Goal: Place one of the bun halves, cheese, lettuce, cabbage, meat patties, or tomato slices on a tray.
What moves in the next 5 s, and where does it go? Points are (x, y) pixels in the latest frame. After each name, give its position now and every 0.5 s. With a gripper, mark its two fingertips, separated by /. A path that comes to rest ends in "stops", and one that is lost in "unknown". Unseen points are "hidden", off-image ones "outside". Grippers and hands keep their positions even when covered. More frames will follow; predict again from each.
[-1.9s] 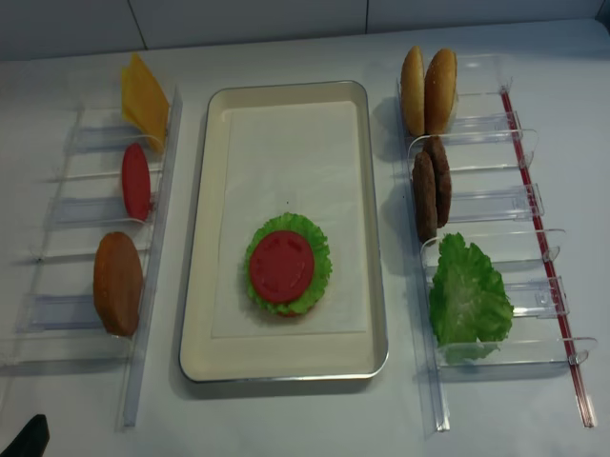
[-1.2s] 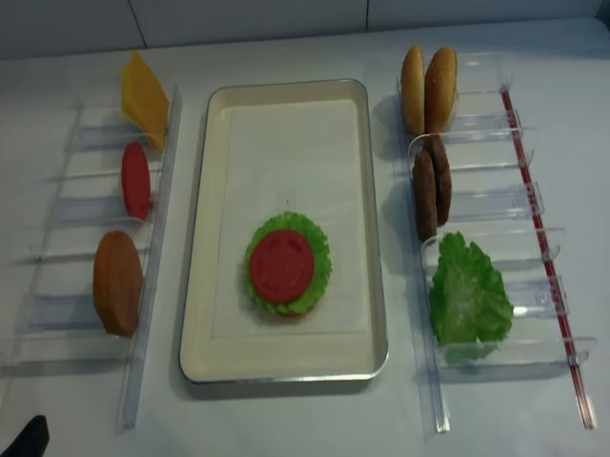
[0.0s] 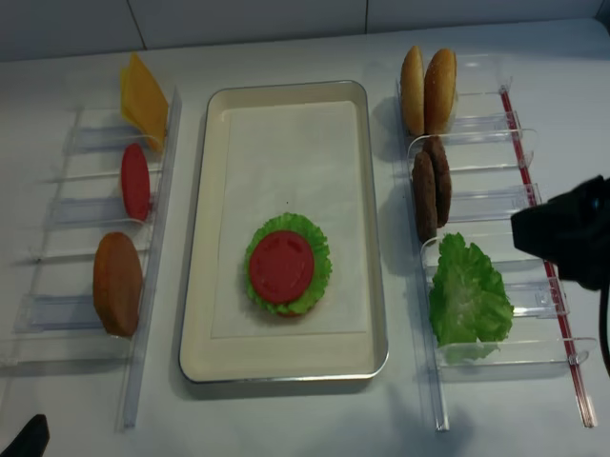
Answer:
brown meat patty: (425, 197) (425, 197) (425, 197) (425, 197) (425, 197) (424, 197) (423, 197) (424, 197) (426, 196) (426, 196) (424, 172)
right gripper: (514, 220)/(517, 244) (465, 198)/(470, 219) (425, 181)/(442, 194) (413, 178)/(435, 185) (410, 178)/(434, 185) (406, 181)/(432, 188) (408, 190)/(434, 194) (412, 192)/(435, 196) (418, 190)/(435, 193) (419, 189)/(435, 192) (417, 164)/(432, 167)

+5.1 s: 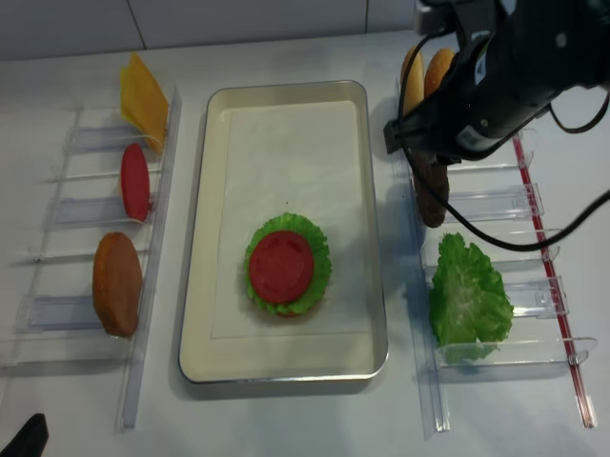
brown meat patty: (423, 164) (397, 170) (371, 177) (325, 200) (290, 208) (275, 217) (278, 241) (280, 252) (281, 257) (283, 261) (287, 263)
right gripper: (417, 155)/(432, 159) (396, 157)/(410, 163) (375, 160)/(389, 166) (333, 178)/(345, 186) (301, 183)/(313, 192) (289, 191)/(301, 203) (291, 216)/(303, 227) (293, 226)/(304, 237) (292, 229)/(305, 245) (288, 229)/(307, 252) (291, 232)/(315, 253)

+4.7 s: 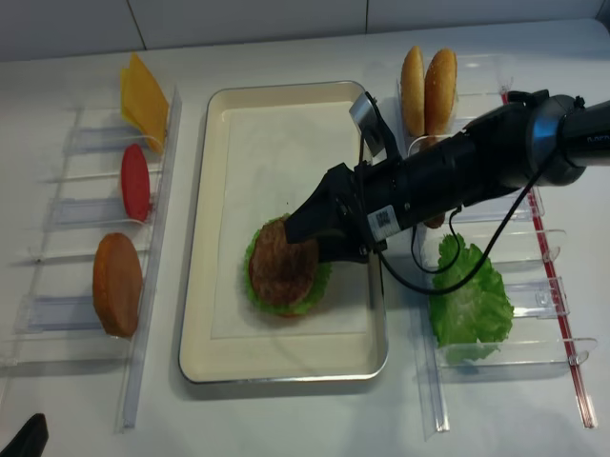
right gripper: (286, 229)/(309, 254) (295, 233)/(320, 251) (301, 226)/(332, 239) (340, 165)/(372, 154) (420, 169)/(451, 159) (501, 218)/(530, 217) outside outside outside outside outside

